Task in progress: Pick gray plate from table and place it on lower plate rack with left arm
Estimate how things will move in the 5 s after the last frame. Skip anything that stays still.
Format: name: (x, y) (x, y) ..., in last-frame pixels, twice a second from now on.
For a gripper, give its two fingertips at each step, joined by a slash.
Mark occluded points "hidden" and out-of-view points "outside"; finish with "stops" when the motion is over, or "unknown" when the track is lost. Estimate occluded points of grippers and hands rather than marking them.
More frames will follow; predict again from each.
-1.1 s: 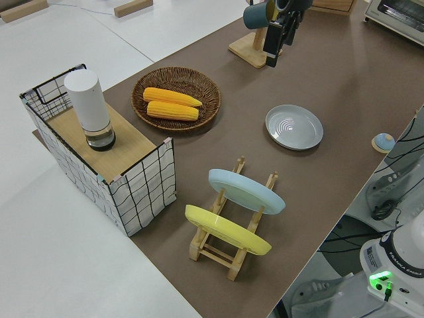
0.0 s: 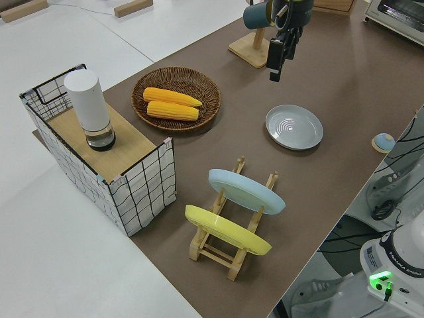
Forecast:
gray plate: (294, 127) (294, 127) (294, 127) (294, 127) (294, 127) (292, 127) (290, 126) (288, 124) (286, 123) (281, 121) (275, 124)
black robot gripper: (274, 80)/(290, 58) (275, 104)/(289, 82) (276, 127)/(288, 106) (276, 149)/(287, 129) (278, 152)/(284, 137) (280, 147)/(282, 140) (280, 143)/(281, 140) (280, 141)/(281, 137) (280, 139)/(281, 135) (275, 133)/(276, 129) (269, 130)/(270, 126)

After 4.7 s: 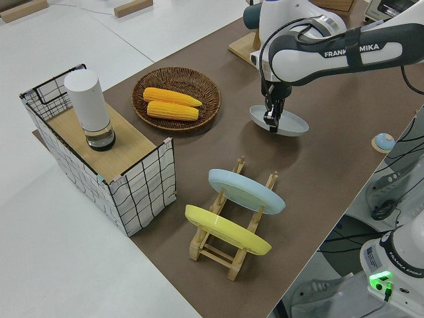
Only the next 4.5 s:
gray plate: (279, 121) (273, 126) (269, 133) (267, 142) (264, 150) (262, 157) (261, 160) stops
black robot gripper: (273, 131)/(274, 127) (267, 129)/(268, 125) (265, 131)/(266, 127) (264, 134)/(265, 130) (263, 136)/(264, 133) (262, 146)/(264, 141) (264, 148)/(268, 136) (266, 140)/(272, 123) (267, 114)/(273, 96) (268, 88)/(275, 69)

